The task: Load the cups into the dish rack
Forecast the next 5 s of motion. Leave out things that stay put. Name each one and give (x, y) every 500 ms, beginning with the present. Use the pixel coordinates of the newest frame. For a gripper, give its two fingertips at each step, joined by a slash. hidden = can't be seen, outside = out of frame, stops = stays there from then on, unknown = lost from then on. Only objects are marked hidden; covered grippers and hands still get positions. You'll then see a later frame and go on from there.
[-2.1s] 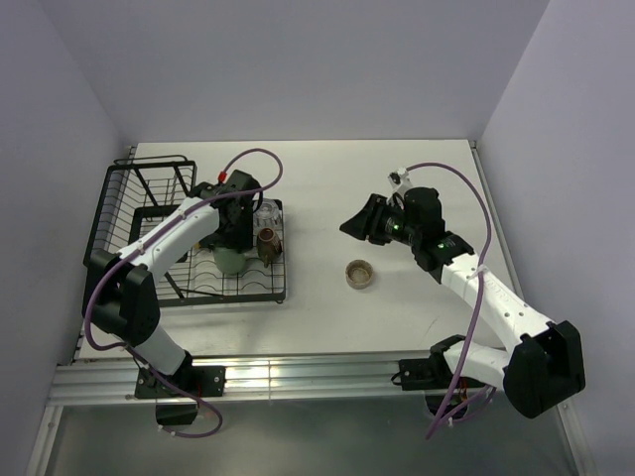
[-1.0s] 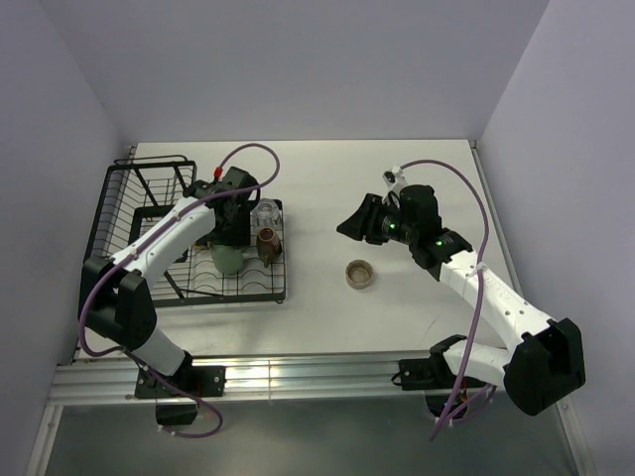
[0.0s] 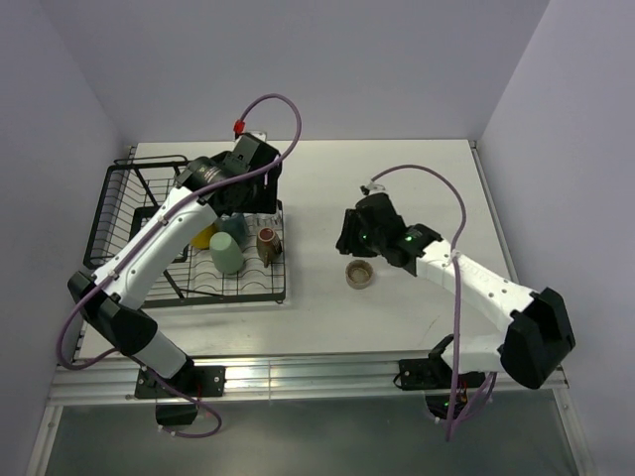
beige speckled cup: (359, 274) (359, 274) (359, 277) (359, 278) (355, 264) (338, 212) (326, 208) (323, 205) (322, 206) (319, 207) (319, 210)
robot's left gripper: (235, 204)/(266, 206) (245, 200)/(277, 202) (245, 200)/(277, 202) (245, 202)/(277, 205) (249, 216)/(281, 219) (282, 206)/(306, 212) (300, 203)/(320, 213) (307, 203)/(324, 215) (311, 202)/(327, 213) stops
robot's right gripper: (338, 245)/(351, 246) (346, 263)/(359, 264) (341, 270)/(354, 271) (343, 275)/(354, 275) (345, 268)/(345, 268) (333, 206)/(333, 206) (326, 201)/(326, 201) (326, 198)/(326, 198) (323, 199)/(323, 199) stops

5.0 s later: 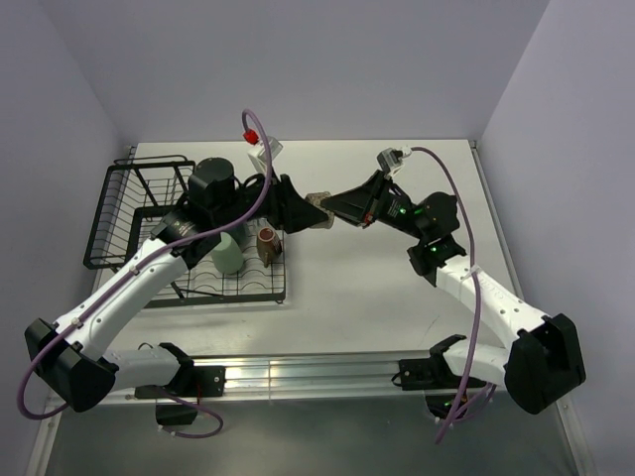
beige speckled cup: (319, 210) (315, 214) (302, 218) (272, 201) hidden (140, 181) (148, 187) (152, 192) stops
robot's left gripper: (312, 206)/(326, 215) (306, 211)/(321, 219) (290, 216)/(308, 223) (253, 201)/(278, 203) (149, 186)/(179, 174) (123, 188)/(151, 174) (134, 193)/(161, 181) (137, 199)/(163, 188) stops
robot's right gripper: (322, 200)/(321, 202) (327, 201)/(328, 203) (336, 206)/(338, 209) (339, 213)/(342, 216) (335, 216)/(340, 219) (329, 221)/(334, 223) (327, 223)/(333, 225) (325, 226)/(331, 228) stops

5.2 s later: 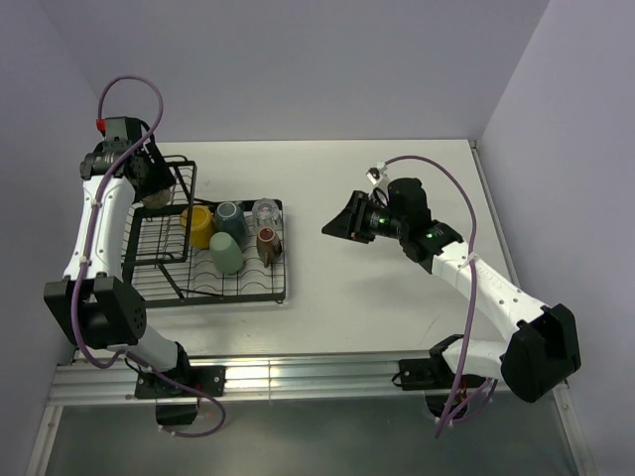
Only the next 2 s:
robot's left gripper: (138, 200)/(167, 187) (137, 202)/(167, 188) (128, 194)/(164, 177) (169, 153)/(206, 145) (267, 205)/(295, 213)
robot's right gripper: (322, 230)/(329, 232) (321, 231)/(328, 233) (320, 231)/(327, 233) (326, 221)/(333, 222) (362, 213)/(373, 213)

